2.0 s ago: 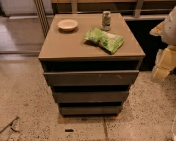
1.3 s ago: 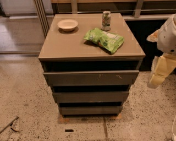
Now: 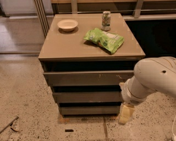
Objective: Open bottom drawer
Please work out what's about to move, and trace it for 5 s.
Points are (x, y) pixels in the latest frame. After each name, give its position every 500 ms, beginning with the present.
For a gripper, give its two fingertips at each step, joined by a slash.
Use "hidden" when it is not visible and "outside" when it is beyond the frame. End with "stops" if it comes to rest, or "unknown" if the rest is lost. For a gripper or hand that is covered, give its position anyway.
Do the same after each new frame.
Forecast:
robot gripper with yellow fingers: (120, 84)/(121, 123) (120, 91)/(123, 129) (118, 98)/(120, 133) (114, 105)/(116, 137) (113, 107)/(114, 138) (112, 107)/(114, 138) (111, 107)/(114, 135) (109, 107)/(112, 132) (108, 107)/(111, 132) (109, 108)/(110, 132) (108, 108)/(109, 132)

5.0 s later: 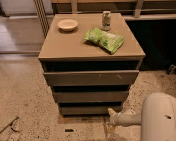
robot gripper with yellow fingers: (108, 108)/(109, 132) (108, 109)/(108, 132) (109, 107)/(108, 130) (108, 105)/(108, 127) (108, 104)/(108, 125) (107, 104)/(107, 125) (106, 104)/(106, 124) (106, 105)/(107, 126) (107, 107)/(108, 127) (108, 108)/(109, 129) (109, 110)/(111, 130)

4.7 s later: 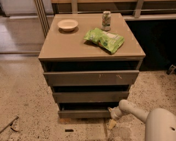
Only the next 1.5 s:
robot gripper with yellow fingers: (108, 108)/(109, 129) (109, 110)/(111, 131) (110, 114)/(113, 134) (111, 117)/(114, 137)

